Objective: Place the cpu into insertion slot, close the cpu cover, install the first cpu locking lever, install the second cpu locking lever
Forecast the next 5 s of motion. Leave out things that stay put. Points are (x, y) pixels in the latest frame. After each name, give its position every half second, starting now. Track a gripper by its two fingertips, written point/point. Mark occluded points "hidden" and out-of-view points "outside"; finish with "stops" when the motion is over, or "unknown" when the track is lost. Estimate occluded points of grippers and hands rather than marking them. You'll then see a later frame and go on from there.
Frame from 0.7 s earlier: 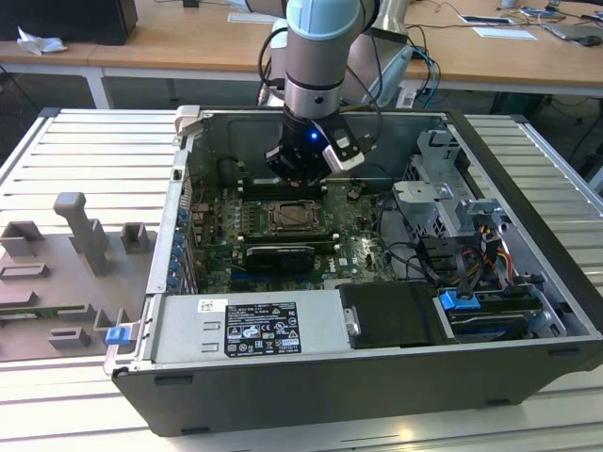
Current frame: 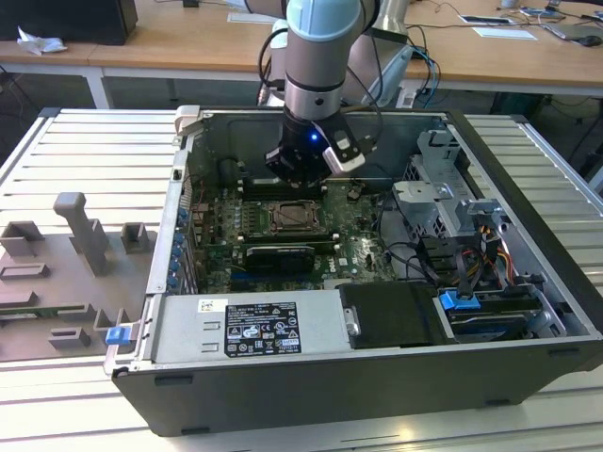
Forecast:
gripper: (302, 197)/(301, 197) (302, 198)/(301, 198) (302, 199)/(302, 199) (303, 197)/(302, 197) (303, 199)/(303, 199) (303, 201)/(303, 201) (304, 202)/(303, 202) (304, 197)/(304, 198) (305, 201)/(304, 201) (306, 210)/(306, 210) (308, 219)/(307, 219)

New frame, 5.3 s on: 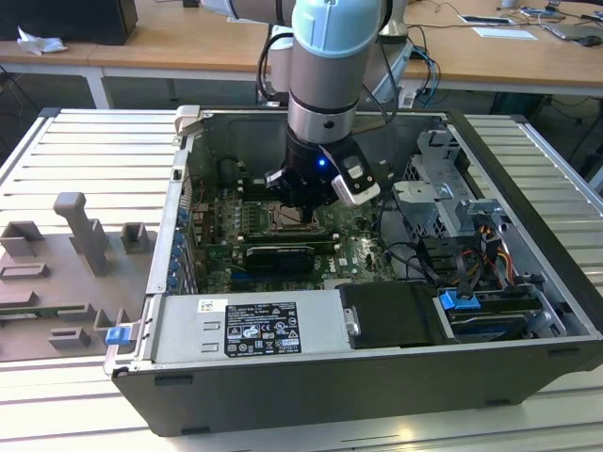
gripper: (307, 221)/(307, 221) (303, 223)/(302, 223) (286, 228)/(286, 228) (284, 230)/(284, 230) (278, 232)/(278, 232) (271, 231)/(270, 231) stops

